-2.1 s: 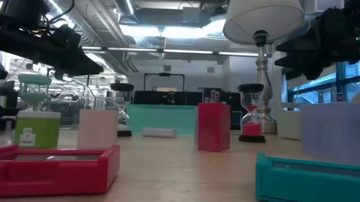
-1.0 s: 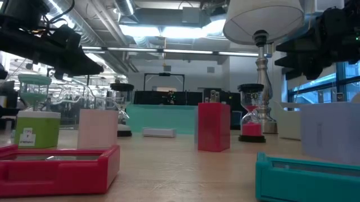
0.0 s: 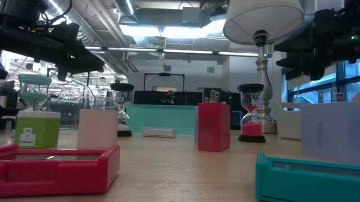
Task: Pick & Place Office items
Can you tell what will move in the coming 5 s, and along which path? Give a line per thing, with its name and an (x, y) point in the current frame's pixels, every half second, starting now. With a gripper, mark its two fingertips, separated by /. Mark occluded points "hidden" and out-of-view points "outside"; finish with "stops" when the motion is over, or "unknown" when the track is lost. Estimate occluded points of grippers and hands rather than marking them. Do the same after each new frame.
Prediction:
robot's left gripper: (102, 68)/(104, 64) (106, 50)/(105, 44) (108, 23)/(105, 15) (116, 17)/(112, 10) (116, 17)/(112, 9) (118, 22)/(115, 16) (120, 33)/(119, 28) stops
robot's right gripper: (273, 49)/(276, 64) (275, 47)/(274, 60) (277, 23)/(272, 42) (249, 16)/(249, 34) (224, 32)/(223, 43) (241, 41)/(234, 57) (249, 69)/(244, 77) (248, 78)/(245, 87) (243, 97)/(241, 100) (238, 98)/(238, 100) (231, 90)/(234, 92)

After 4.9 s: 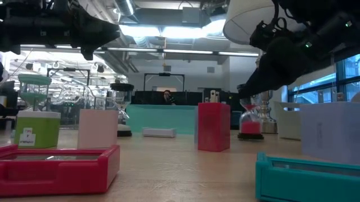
hourglass with red sand: (250, 112) (271, 87) (296, 80) (315, 96) (318, 108) (318, 113) stops
robot's left gripper: (120, 34)/(119, 28) (120, 35)/(119, 30) (120, 36)/(119, 31) (120, 38)/(120, 33) (120, 40)/(120, 35) (120, 40)/(120, 35) (120, 40)/(120, 35) (120, 40)/(120, 35) (120, 40)/(120, 35) (120, 40)/(120, 35) (120, 43)/(120, 38)
robot's right gripper: (235, 95)/(237, 97) (245, 61)/(253, 66) (286, 69)/(296, 69) (305, 93)/(318, 93) (299, 93)/(312, 94) (300, 100)/(313, 101) (300, 100)/(314, 101) (300, 100)/(315, 101) (298, 100)/(315, 102) (296, 59)/(312, 66) (319, 34)/(294, 48)

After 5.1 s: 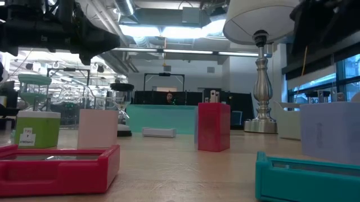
red charger block: hidden hidden hidden hidden hidden hidden hidden hidden (214, 67) (204, 88) (203, 106)
robot's left gripper: (120, 44)/(120, 39) (119, 54)/(120, 50) stops
robot's right gripper: (322, 47)/(293, 56) outside/(336, 94) outside/(321, 92) (328, 72)/(288, 79) (336, 86)/(286, 86) (343, 123)/(294, 114) (336, 123)/(304, 119) (307, 111)/(293, 109) (209, 62)/(211, 62) (199, 91)/(204, 92) (198, 110)/(203, 110)

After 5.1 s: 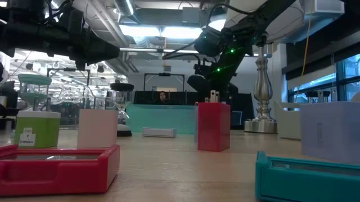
lavender charger block: (333, 132) (333, 132) (333, 132) (333, 132) (333, 132) (333, 132) (333, 132) (336, 130) (306, 108) (238, 81) hidden
robot's left gripper: (119, 55)/(120, 51) (119, 55)/(120, 51) (119, 55)/(120, 51) (118, 43)/(114, 36) (119, 40)/(114, 30) (118, 41)/(114, 31) (118, 45)/(114, 36) (118, 47)/(114, 38) (118, 47)/(114, 39) (118, 50)/(117, 42) (118, 52)/(117, 46)
robot's right gripper: (197, 111)/(203, 110) (197, 111)/(203, 111) (197, 105)/(205, 104) (207, 69)/(213, 73) (231, 44)/(234, 53) (267, 44)/(283, 67) (301, 97)/(329, 110) (329, 125)/(344, 133) (329, 116)/(330, 123) (217, 62)/(220, 68) (203, 98)/(208, 99)

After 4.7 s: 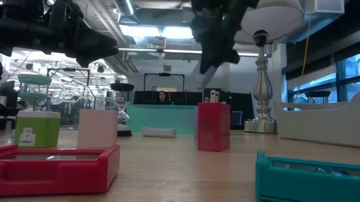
robot's left gripper: (118, 51)/(117, 43) (118, 53)/(117, 47) (118, 53)/(117, 47) (118, 53)/(117, 47) (117, 59)/(116, 54) stops
robot's right gripper: (201, 74)/(206, 78) (205, 111)/(209, 112) (206, 117)/(210, 117) (206, 107)/(213, 109) (222, 51)/(227, 57) (328, 22)/(323, 36) outside outside outside outside outside

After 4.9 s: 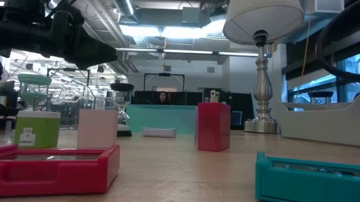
hourglass with red sand: (321, 114) (322, 113) (325, 114) (328, 114) stops
pale grey-blue charger block: hidden hidden hidden (298, 52) (229, 42) (186, 42) (151, 41) (153, 36) (155, 35) (156, 35) (163, 40)
robot's left gripper: (118, 58)/(117, 52) (118, 58)/(117, 52) (118, 58)/(117, 52) (118, 58)/(117, 52) (118, 58)/(117, 52) (119, 37)/(117, 32) (120, 44)/(120, 41) (144, 38)/(150, 40) (153, 43)/(159, 46) (154, 42)/(158, 43) (161, 49)/(164, 49)
robot's right gripper: outside outside outside (333, 51)/(328, 63) (204, 36)/(213, 42) (156, 35)/(167, 44) (148, 35)/(158, 46) (151, 28)/(160, 40) (150, 28)/(160, 40) (150, 28)/(161, 41) (172, 33)/(184, 45)

